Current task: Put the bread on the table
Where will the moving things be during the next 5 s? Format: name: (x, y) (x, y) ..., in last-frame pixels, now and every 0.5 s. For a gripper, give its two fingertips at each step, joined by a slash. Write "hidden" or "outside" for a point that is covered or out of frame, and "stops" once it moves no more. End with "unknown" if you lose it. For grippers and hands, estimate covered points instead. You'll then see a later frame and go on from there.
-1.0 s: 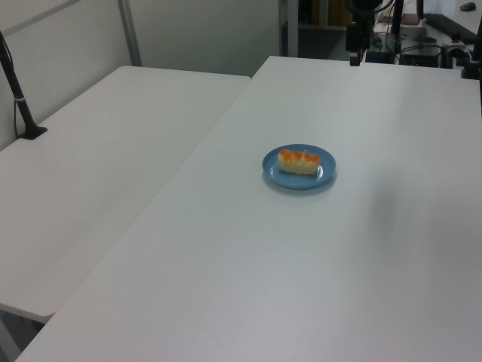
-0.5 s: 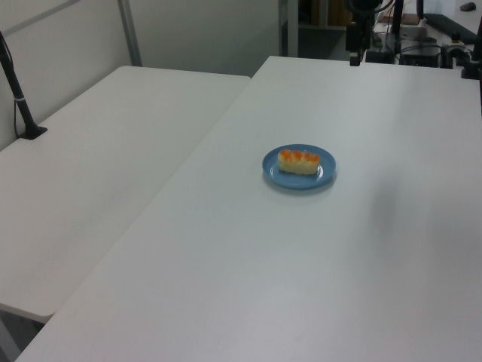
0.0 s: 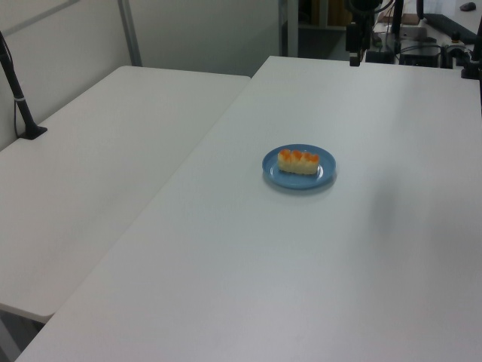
bread loaf: (298, 162) (298, 162) (298, 162) (298, 162) (298, 162) (297, 162) (301, 149) (321, 111) (319, 122) (318, 127) (318, 127)
gripper: (365, 51)/(355, 67) (349, 64)/(339, 80) (323, 109)/(313, 126) (306, 142)/(296, 160) (304, 152)/(293, 170) (302, 162)/(296, 172) (301, 151)/(297, 158) (323, 109)/(320, 116) (324, 120)/(321, 127) (323, 115)/(317, 129) (317, 84)/(308, 100)

